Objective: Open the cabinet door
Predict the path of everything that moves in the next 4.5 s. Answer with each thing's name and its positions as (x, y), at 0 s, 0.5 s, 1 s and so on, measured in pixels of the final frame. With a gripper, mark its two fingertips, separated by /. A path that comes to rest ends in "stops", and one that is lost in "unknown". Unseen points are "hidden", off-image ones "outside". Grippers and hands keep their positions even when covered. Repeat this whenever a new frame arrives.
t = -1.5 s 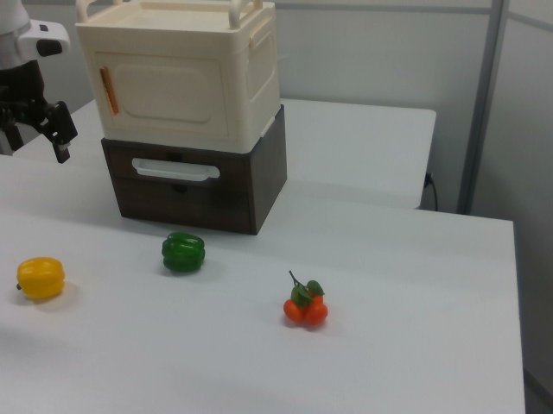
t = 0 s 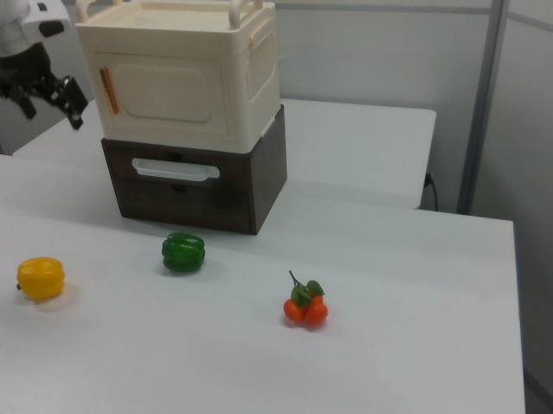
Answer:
cream cabinet door with orange handle: (162, 94) (162, 94) (162, 94) (162, 94) (162, 94) (161, 95) (159, 100) (157, 105) (175, 115) (197, 125)
gripper: (78, 128)/(34, 119) (87, 86)/(54, 79) (106, 84)/(75, 78) (119, 91)/(89, 87) (120, 91)/(99, 89) (113, 91)/(108, 90) (107, 96)/(102, 96) (97, 118)/(91, 117) (113, 170)/(92, 166) (134, 193)/(93, 180)

